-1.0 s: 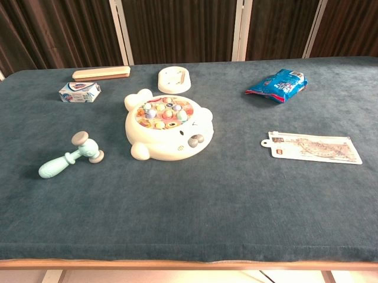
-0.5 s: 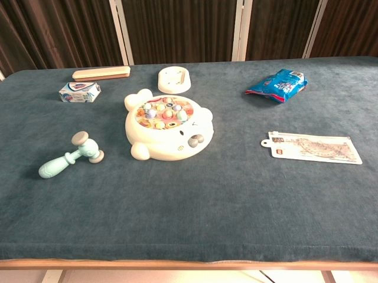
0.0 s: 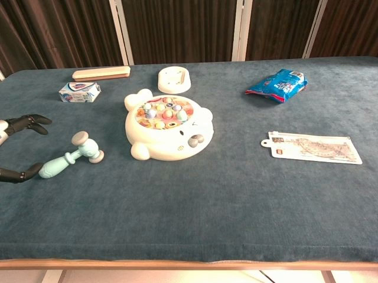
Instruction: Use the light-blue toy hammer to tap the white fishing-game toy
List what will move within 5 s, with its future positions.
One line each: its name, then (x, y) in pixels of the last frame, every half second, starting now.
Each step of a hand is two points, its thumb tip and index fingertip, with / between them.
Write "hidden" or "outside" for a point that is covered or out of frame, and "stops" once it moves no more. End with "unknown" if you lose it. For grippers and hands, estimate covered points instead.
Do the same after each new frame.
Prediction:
light-blue toy hammer: (73, 156) (73, 156) (73, 156) (73, 155) (73, 155) (74, 154) (75, 152) (77, 145) (85, 124) (119, 104) (129, 98)
five-fingered robot hand: (41, 165)/(50, 122) (61, 169)/(70, 136) (73, 163)/(79, 136) (76, 160)/(79, 138) (79, 158)/(81, 138) (81, 156)/(82, 139) (82, 154)/(82, 139) (84, 147)/(82, 132) (91, 126)/(90, 110) (127, 106)/(128, 89) (138, 99)/(140, 83)

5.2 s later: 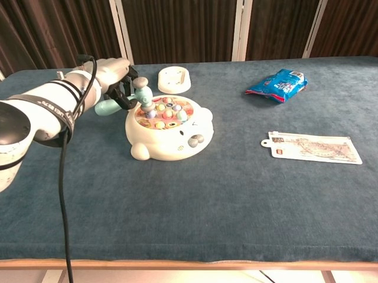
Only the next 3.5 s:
light-blue toy hammer: (127, 98) (135, 102) (141, 105) (146, 101) (94, 107) (71, 136) (71, 148) (71, 148)
five-fingered robot hand: (135, 100)/(138, 84) (144, 103)/(145, 88) (146, 109)/(152, 90) (155, 103)/(158, 85) (102, 109)/(105, 90) (80, 139)/(82, 122) (77, 151)/(84, 127) (73, 153)/(87, 118)

